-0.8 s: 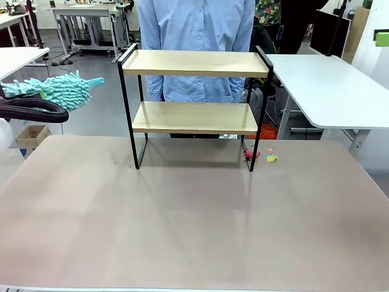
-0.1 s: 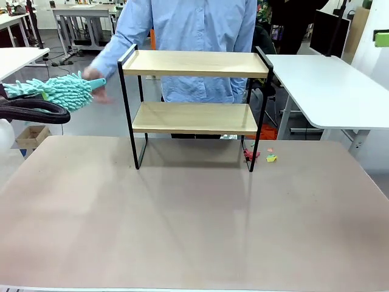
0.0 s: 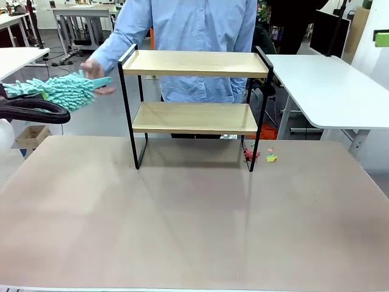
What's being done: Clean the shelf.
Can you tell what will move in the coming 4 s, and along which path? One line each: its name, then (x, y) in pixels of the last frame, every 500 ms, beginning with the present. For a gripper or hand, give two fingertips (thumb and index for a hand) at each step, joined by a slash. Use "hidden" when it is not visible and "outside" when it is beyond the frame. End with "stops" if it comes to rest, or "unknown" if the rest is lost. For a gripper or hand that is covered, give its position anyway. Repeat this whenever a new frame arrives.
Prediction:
teal microfiber duster: (57, 94) (58, 94) (59, 96) (62, 98) (68, 98) (68, 97) (61, 110) hidden hidden
human hand: (81, 66)/(114, 91) (87, 74)/(101, 91) (90, 79)/(98, 91) (93, 79)/(101, 92) (99, 79)/(106, 92) (99, 80)/(105, 91) (87, 86)/(89, 91) outside outside
robot's left gripper: (44, 95)/(38, 96) (49, 96)/(30, 97) (41, 79)/(23, 83) outside outside outside stops

